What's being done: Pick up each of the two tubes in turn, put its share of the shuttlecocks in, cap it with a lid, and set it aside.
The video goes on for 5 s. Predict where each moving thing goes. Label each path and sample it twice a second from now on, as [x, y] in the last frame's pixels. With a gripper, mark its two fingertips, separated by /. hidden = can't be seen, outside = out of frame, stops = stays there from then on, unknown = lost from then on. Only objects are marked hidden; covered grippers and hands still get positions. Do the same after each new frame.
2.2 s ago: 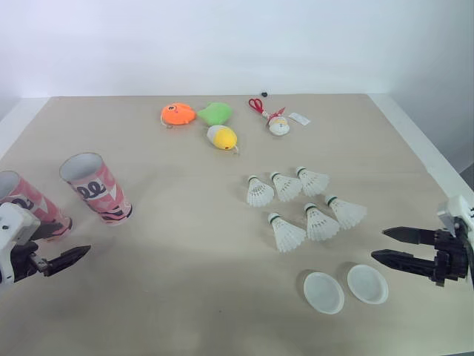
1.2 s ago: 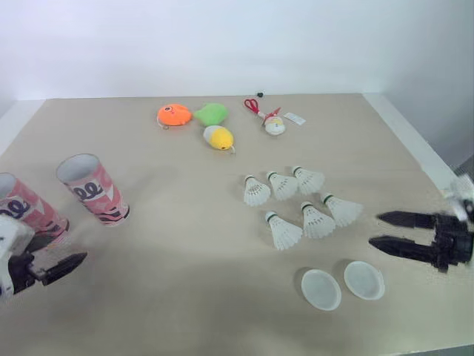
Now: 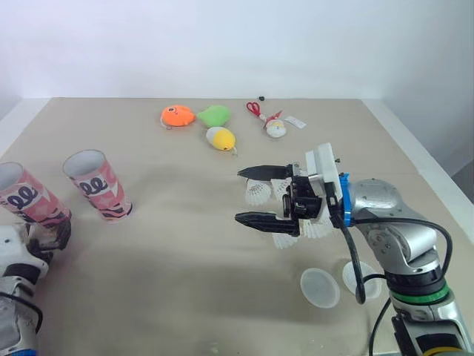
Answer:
pink patterned tube: [31, 197] [27, 195] [18, 198] [32, 208] [93, 224] [143, 231] [166, 227] [173, 226] [178, 224] stops
white shuttlecock: [284, 230] [284, 230] [283, 230] [282, 231] [281, 231] [281, 230] [276, 227] [259, 214] [226, 200] [221, 194] [217, 202]
white plastic lid: [320, 288] [320, 288] [320, 289] [319, 290] [317, 289] [316, 289] [315, 285] [312, 273] [306, 264] stops
left gripper: [69, 220]/[28, 221] [69, 207]/[30, 212] [57, 209]/[21, 214] [59, 224]/[30, 224] [92, 251]/[76, 238] [125, 263]/[117, 242] [150, 255]/[141, 235] [156, 254]/[148, 233] [160, 252]/[152, 231] stops
right gripper: [235, 217]/[237, 174] [232, 217]/[236, 175] [234, 224]/[238, 182] [242, 238]/[251, 199] [255, 258]/[271, 224] [261, 263]/[283, 238] [261, 247]/[280, 236] [259, 229]/[269, 227] [234, 216]/[240, 209] [231, 210]/[239, 202] [223, 220]/[233, 212]

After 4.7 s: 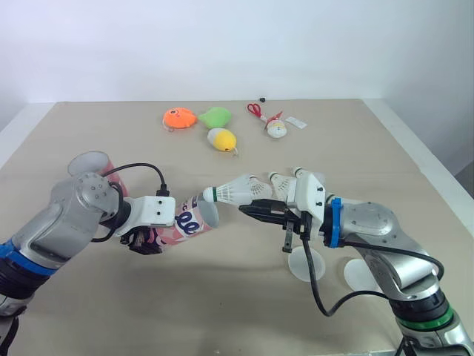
white shuttlecock: [230, 192] [208, 209] hidden hidden hidden hidden hidden hidden hidden hidden hidden
white shuttlecock: [258, 191] [258, 191] [259, 191] [259, 191] [259, 191] [241, 187] [235, 187] [243, 191] hidden hidden hidden
left gripper: [162, 252]/[154, 231] [164, 251]/[156, 231] [165, 251]/[157, 231] [166, 251]/[158, 231] [166, 251]/[158, 231] [167, 251]/[159, 231] [168, 251]/[160, 231] stops
right gripper: [238, 208]/[250, 201] [213, 228]/[221, 220] [221, 233]/[235, 197] [233, 219]/[256, 197] [233, 198]/[256, 189] [228, 196]/[243, 191] [235, 200]/[245, 196] [245, 215]/[258, 200] [235, 233]/[251, 197] [269, 231]/[295, 213] [295, 227]/[329, 225]

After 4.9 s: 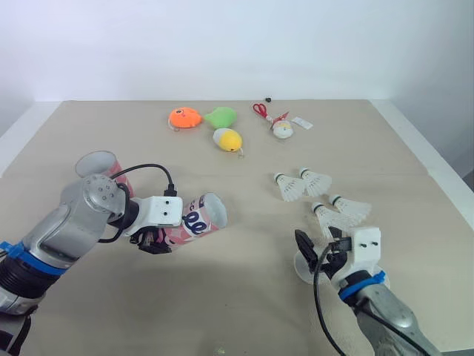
pink patterned tube: [187, 222] [187, 222] [187, 222] [189, 222] [189, 222] [189, 222] [189, 222] [209, 212] [241, 194] [242, 207] [241, 212]
white shuttlecock: [330, 220] [330, 220] [327, 217] [262, 204] [232, 206] [214, 211] [212, 211] [225, 199] [246, 179] [244, 192] [242, 198]
left gripper: [172, 251]/[164, 230] [172, 251]/[164, 230] [172, 251]/[164, 231] [174, 251]/[166, 231] [174, 251]/[166, 231] [175, 251]/[167, 231] [175, 251]/[167, 231] [202, 244]/[191, 222] [245, 232]/[231, 207] [254, 237]/[236, 215] [254, 240]/[235, 218]
right gripper: [295, 230]/[330, 227] [293, 217]/[327, 217] [313, 216]/[320, 216] [252, 212]/[262, 209] [232, 205]/[238, 201] [221, 201]/[223, 196] [210, 208]/[211, 202] [243, 228]/[243, 210] [305, 256]/[305, 220] [302, 262]/[303, 228] [304, 258]/[306, 242]

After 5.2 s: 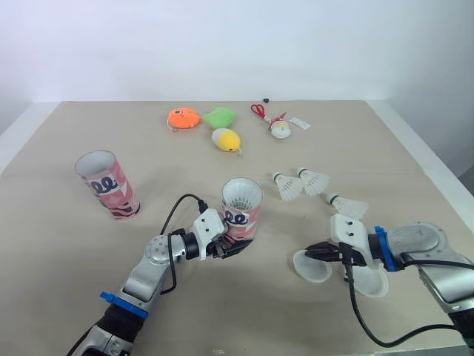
white plastic lid: [312, 266] [284, 216] [241, 186] [245, 189] [245, 191] [246, 192] [245, 192] [244, 193] [247, 194] stops
right gripper: [304, 254]/[307, 248] [276, 201]/[279, 196] [233, 170]/[235, 163] [237, 175]/[238, 170] [238, 179]/[238, 173] [238, 182]/[239, 177] [237, 182]/[237, 177] [238, 184]/[237, 178] [240, 186]/[237, 164] [234, 192]/[230, 157] [240, 189]/[239, 182]

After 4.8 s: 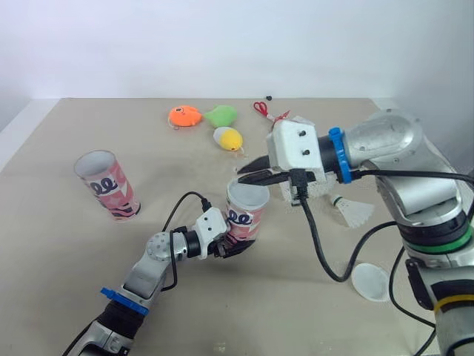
pink patterned tube: [245, 213] [247, 214] [246, 214] [251, 214] [250, 211] [252, 211] [370, 146] [414, 182] [448, 209] stops
pink patterned tube: [107, 186] [107, 186] [103, 188] [100, 189] [100, 186] [101, 185] [106, 183] [106, 185] [105, 187] [100, 189] [98, 188]
white plastic lid: [247, 194] [249, 195] [247, 196] [255, 196] [253, 194] [255, 196] [404, 122] hidden hidden [473, 183] [473, 185]
left gripper: [256, 240]/[237, 219] [256, 241]/[238, 220] [249, 248]/[234, 220] [219, 253]/[208, 221] [238, 251]/[229, 216] [238, 251]/[230, 217] [274, 193]/[261, 153] [303, 212]/[289, 172] [319, 226]/[304, 188] [277, 219]/[257, 190] [198, 209]/[166, 197]
right gripper: [238, 181]/[237, 173] [244, 200]/[243, 195] [259, 194]/[260, 169] [281, 221]/[287, 188] [241, 247]/[256, 217] [235, 238]/[259, 218] [324, 171]/[357, 169] [372, 197]/[404, 197] [410, 219]/[445, 221] [383, 221]/[421, 223] [241, 233]/[251, 197]

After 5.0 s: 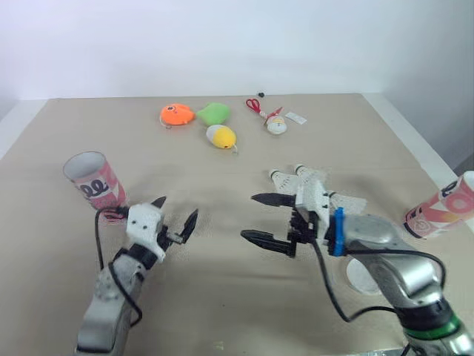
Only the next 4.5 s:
pink patterned tube: [447, 205] [444, 204] [442, 203] [441, 202] [441, 202] [441, 202] [440, 201] stops
pink patterned tube: [98, 188] [100, 186] [102, 185] [109, 182] [118, 177] [127, 172] [137, 179] [146, 193] [155, 207] [162, 213]
white shuttlecock: [284, 183] [283, 183] [283, 183] [282, 183] [282, 182] [282, 182] [267, 185] [244, 191] [220, 196] [197, 201]
white plastic lid: [473, 185] [472, 183] [471, 182] [470, 182] [471, 181] [471, 181] [469, 180] [466, 179] stops
left gripper: [198, 209]/[166, 197] [173, 203]/[142, 195] [148, 196]/[119, 194] [141, 193]/[113, 192] [146, 192]/[118, 189] [151, 192]/[122, 186] [153, 201]/[128, 192] [153, 216]/[135, 203] [153, 231]/[142, 214] [156, 240]/[147, 220]
right gripper: [241, 233]/[251, 197] [232, 228]/[243, 195] [223, 224]/[236, 193] [227, 218]/[242, 191] [239, 213]/[259, 189] [251, 207]/[276, 188] [248, 206]/[272, 191] [235, 208]/[254, 197] [222, 210]/[237, 203] [203, 216]/[213, 201]

